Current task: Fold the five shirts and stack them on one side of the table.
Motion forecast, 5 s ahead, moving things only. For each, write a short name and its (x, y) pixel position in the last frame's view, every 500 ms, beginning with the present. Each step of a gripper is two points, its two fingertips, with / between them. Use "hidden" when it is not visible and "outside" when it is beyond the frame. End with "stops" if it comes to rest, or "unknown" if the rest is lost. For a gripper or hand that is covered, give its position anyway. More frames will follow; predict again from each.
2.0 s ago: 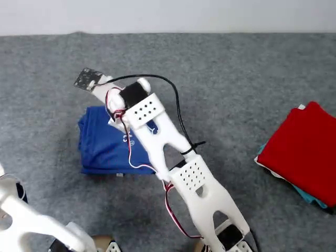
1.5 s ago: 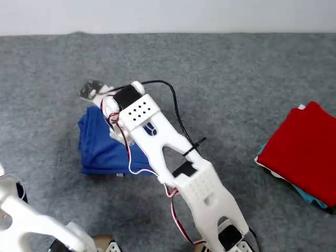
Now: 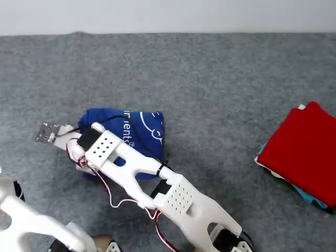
blue shirt with white lettering: (121, 143) (120, 143) (120, 143) (120, 143) (120, 143) (120, 143) (120, 143) (120, 143) (120, 143) (128, 142) (166, 142)
right gripper: (93, 156)/(97, 151) (99, 130)/(103, 125) (96, 148)/(100, 142) (91, 158)/(94, 153) (88, 157)/(91, 152) (114, 137)/(123, 132) (136, 148)/(158, 144) (139, 155)/(166, 153) (139, 154)/(163, 154) (150, 149)/(160, 147) (192, 133)/(198, 126)

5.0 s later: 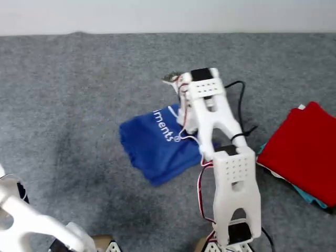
blue shirt with white lettering: (166, 142) (174, 134) (174, 134) (174, 134) (174, 134) (174, 133) (173, 132) (197, 126) (239, 116) (279, 110) (276, 112)
right gripper: (192, 133)/(198, 126) (200, 121)/(203, 108) (193, 119)/(205, 113) (186, 118)/(208, 118) (180, 123)/(208, 130) (177, 133)/(206, 143) (178, 135)/(194, 139) (208, 128)/(217, 128) (251, 119)/(259, 119) (289, 116)/(297, 117) (287, 117)/(295, 118)

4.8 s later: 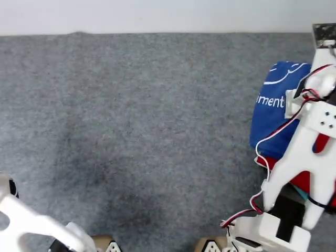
blue shirt with white lettering: (288, 113) (267, 115) (286, 134) (303, 137) (306, 143) (305, 147) (304, 149) (303, 149) (307, 151) (314, 148) (313, 150)
right gripper: (298, 118)/(306, 120) (280, 120)/(288, 121) (301, 137)/(308, 139) (321, 142)/(329, 146) (323, 145)/(333, 152) (300, 149)/(318, 157) (297, 158)/(316, 165) (319, 168)/(331, 177) outside outside outside

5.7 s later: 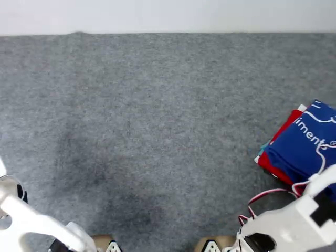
left gripper: outside outside outside outside (61, 150)/(69, 151) (95, 150)/(104, 151) (107, 155)/(114, 157) (105, 159)/(112, 161) (104, 164)/(110, 165) stops
right gripper: outside outside (321, 174)/(327, 178) (304, 165)/(311, 169) (293, 167)/(299, 170) (274, 169)/(280, 171) (247, 173)/(253, 174) (243, 180)/(248, 180) stops

